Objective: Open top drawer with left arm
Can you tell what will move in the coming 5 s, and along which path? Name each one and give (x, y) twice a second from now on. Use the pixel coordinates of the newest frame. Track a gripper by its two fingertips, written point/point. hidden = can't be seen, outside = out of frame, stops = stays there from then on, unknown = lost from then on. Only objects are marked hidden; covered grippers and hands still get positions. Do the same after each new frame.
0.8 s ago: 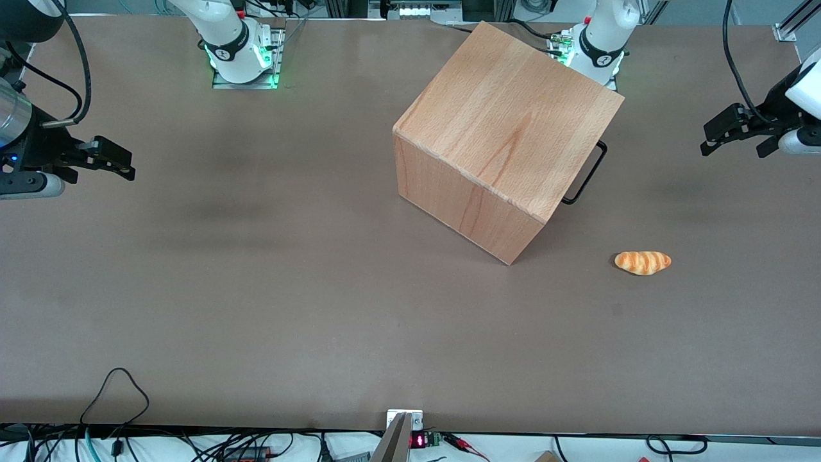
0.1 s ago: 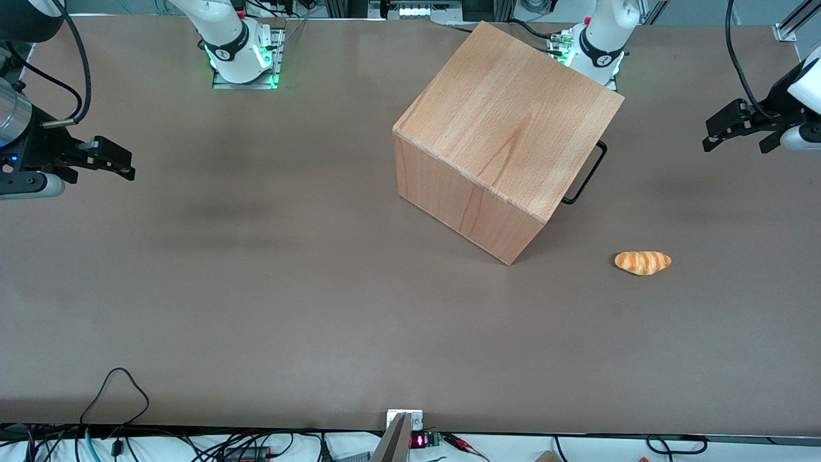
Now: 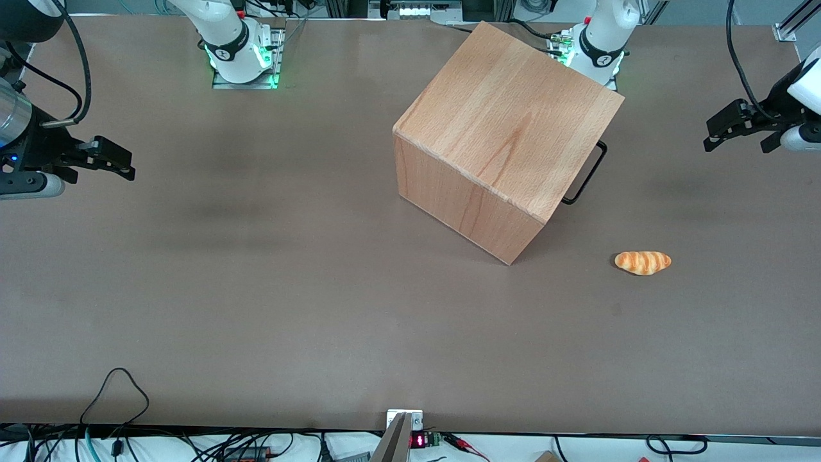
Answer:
gripper: (708, 147)/(762, 147) (707, 147)/(761, 147) (708, 147)/(761, 148) (706, 151)/(759, 151) (690, 155)/(742, 159) (661, 161)/(706, 175) (637, 161)/(676, 179) (607, 164)/(640, 184) (593, 167)/(624, 186) (586, 171)/(617, 190) (581, 177)/(611, 198)

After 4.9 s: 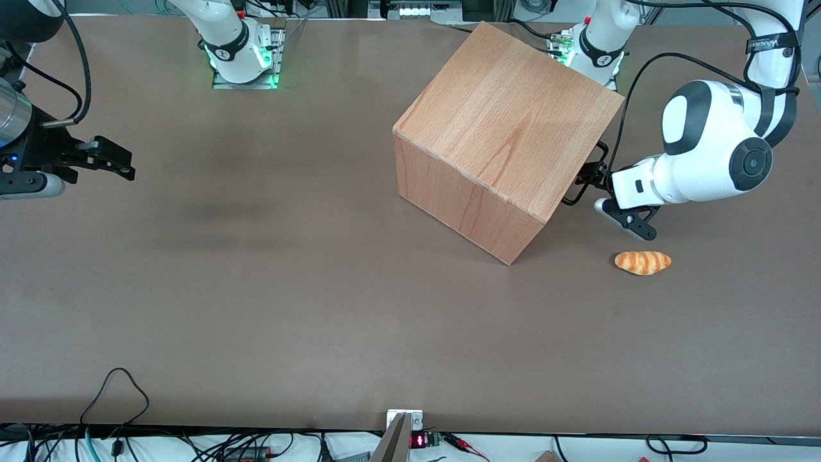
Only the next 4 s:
wooden top drawer with black handle: (518, 148) (531, 154) (559, 170) (591, 189) (604, 196) stops
gripper: (581, 177)/(611, 197) (588, 184)/(618, 205) (618, 201)/(649, 220) (663, 229)/(701, 246) (672, 234)/(711, 251) (675, 221)/(712, 238) (709, 192)/(753, 207) (718, 160)/(768, 164) (723, 155)/(773, 153)

